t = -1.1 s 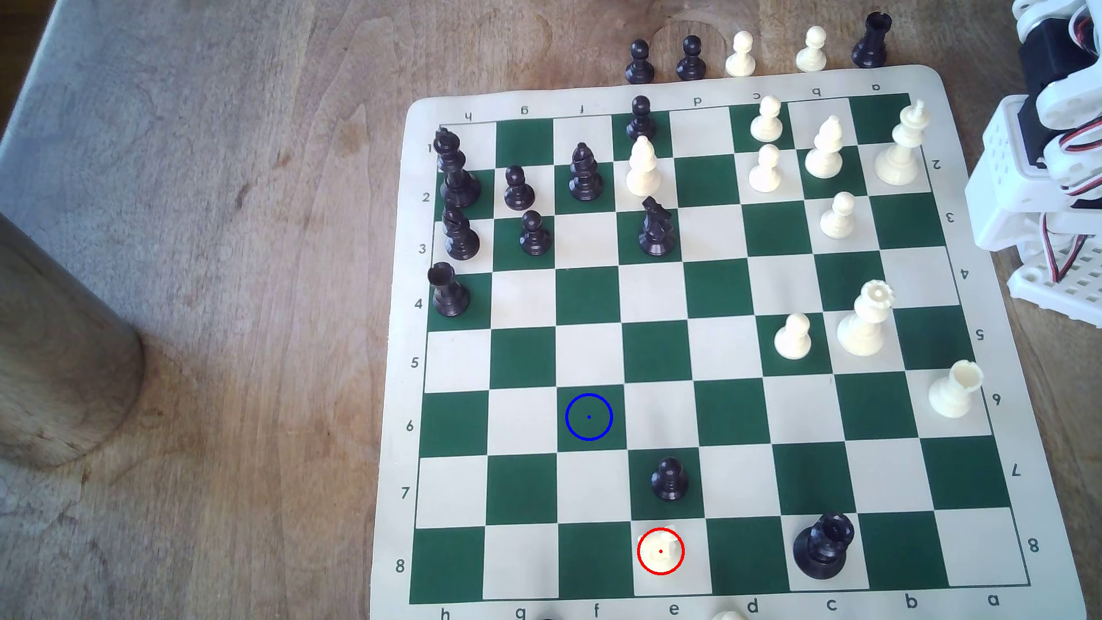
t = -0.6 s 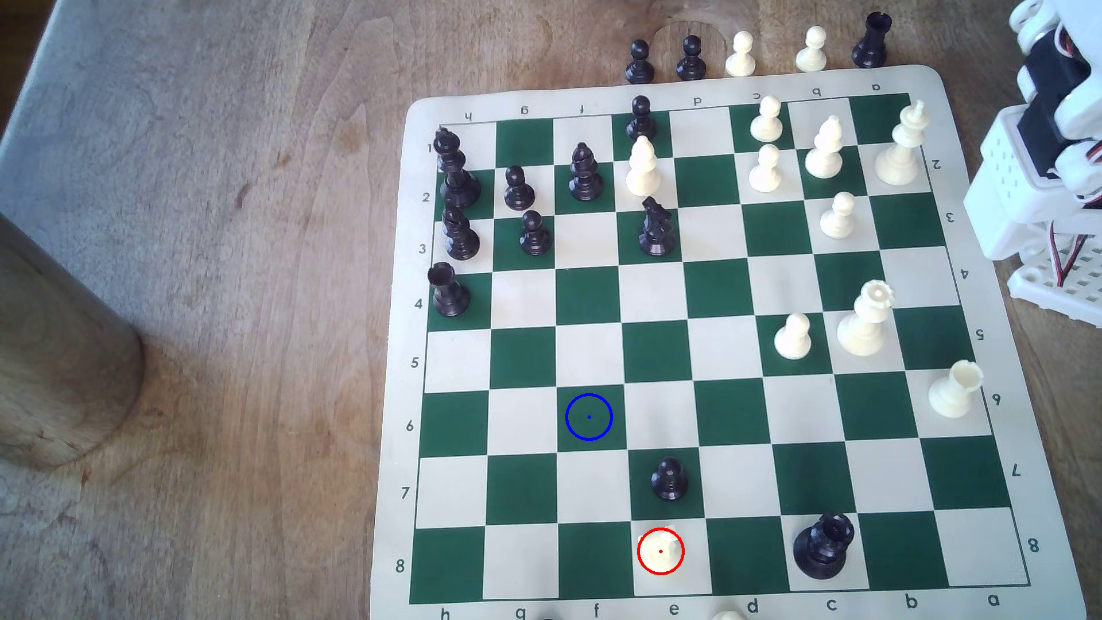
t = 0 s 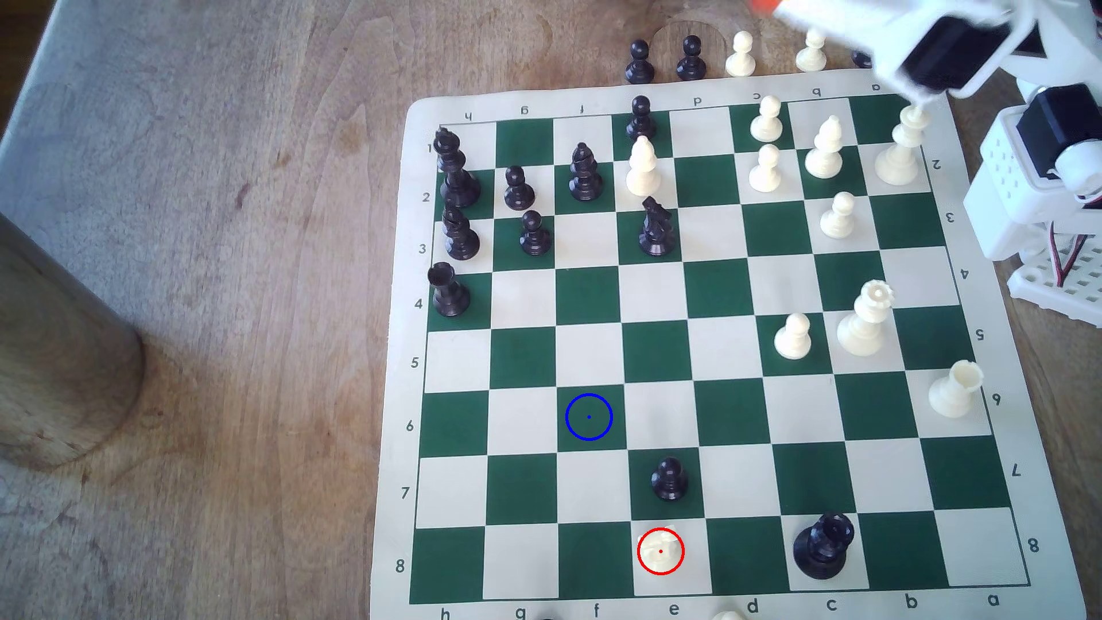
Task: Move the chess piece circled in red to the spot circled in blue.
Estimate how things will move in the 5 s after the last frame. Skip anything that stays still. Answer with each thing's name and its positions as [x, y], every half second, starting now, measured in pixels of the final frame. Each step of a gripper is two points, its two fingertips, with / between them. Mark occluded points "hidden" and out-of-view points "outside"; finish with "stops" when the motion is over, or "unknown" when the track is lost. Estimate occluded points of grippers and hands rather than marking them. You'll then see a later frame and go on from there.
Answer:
white chess piece: [659, 551] [659, 551] [659, 551] [659, 551] [659, 551] [659, 551] [659, 551] [660, 553] [619, 490] [566, 390] [562, 369]
gripper: outside [773, 174]/[775, 177] [794, 341]/[813, 361] [703, 467]/[725, 493] [656, 504]/[691, 556] [636, 518]/[662, 560] [650, 532]/[666, 557] [649, 544]/[652, 550] [622, 513]/[625, 519] [543, 345]/[544, 351] [548, 347]/[549, 352]

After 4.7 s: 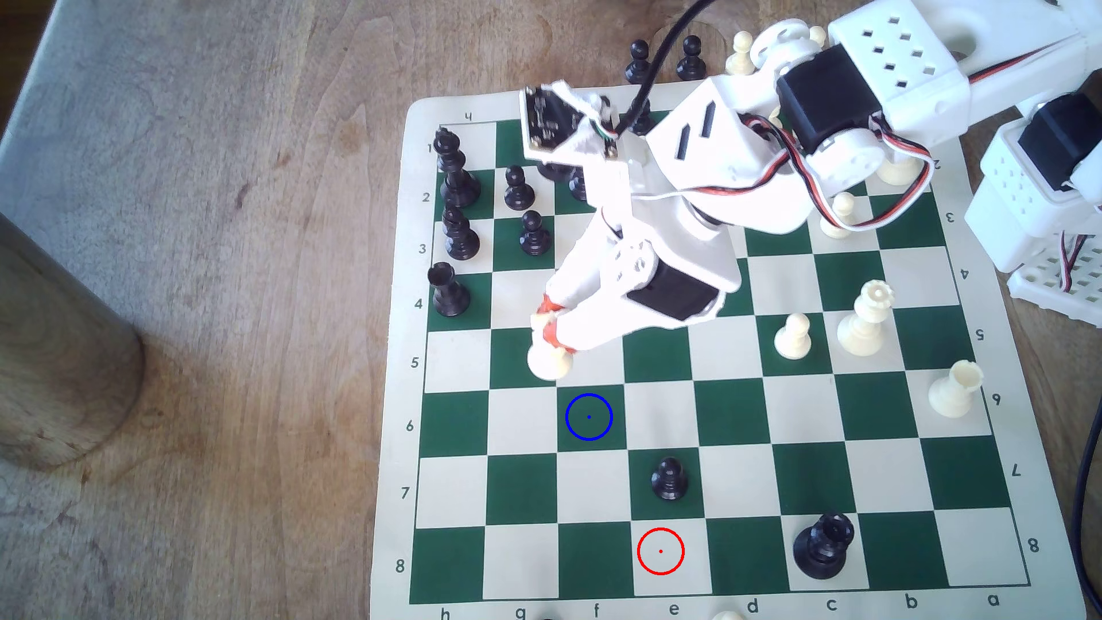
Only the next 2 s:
white chess piece: [549, 351] [571, 381] [586, 402] stops
gripper: [536, 328]/[538, 333] [555, 361]/[556, 366] [569, 387]/[570, 393] [569, 393]/[571, 398] [572, 402]/[576, 419]

